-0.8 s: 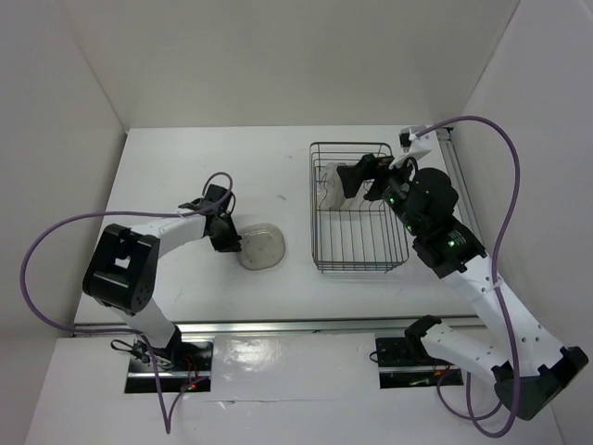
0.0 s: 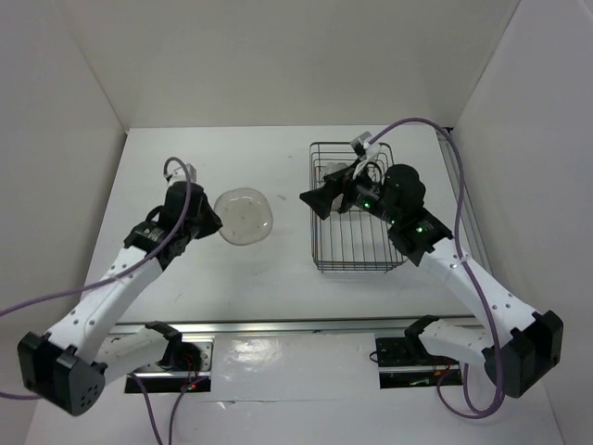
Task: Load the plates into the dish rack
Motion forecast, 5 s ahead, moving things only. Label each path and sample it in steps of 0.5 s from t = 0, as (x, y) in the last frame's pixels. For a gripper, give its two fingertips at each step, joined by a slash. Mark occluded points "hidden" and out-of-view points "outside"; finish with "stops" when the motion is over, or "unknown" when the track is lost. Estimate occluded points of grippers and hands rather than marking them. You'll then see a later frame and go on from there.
clear glass plate: (244, 216) (252, 215) (259, 217) (267, 205) (312, 170) (387, 139) (398, 153) hidden hidden hidden hidden
robot's left gripper: (218, 219)/(219, 219) (225, 215)/(226, 214) (233, 217)/(234, 217) (229, 215)/(239, 214) (198, 215)/(227, 206) (189, 222)/(220, 214) stops
robot's right gripper: (301, 193)/(323, 177) (287, 206)/(304, 190) (279, 211)/(290, 201) (280, 201)/(280, 201) (335, 151)/(335, 151) (424, 148)/(424, 148) (413, 161)/(413, 161) (403, 171)/(403, 171) (393, 176)/(393, 176) (375, 180)/(391, 181) (359, 156)/(392, 161)

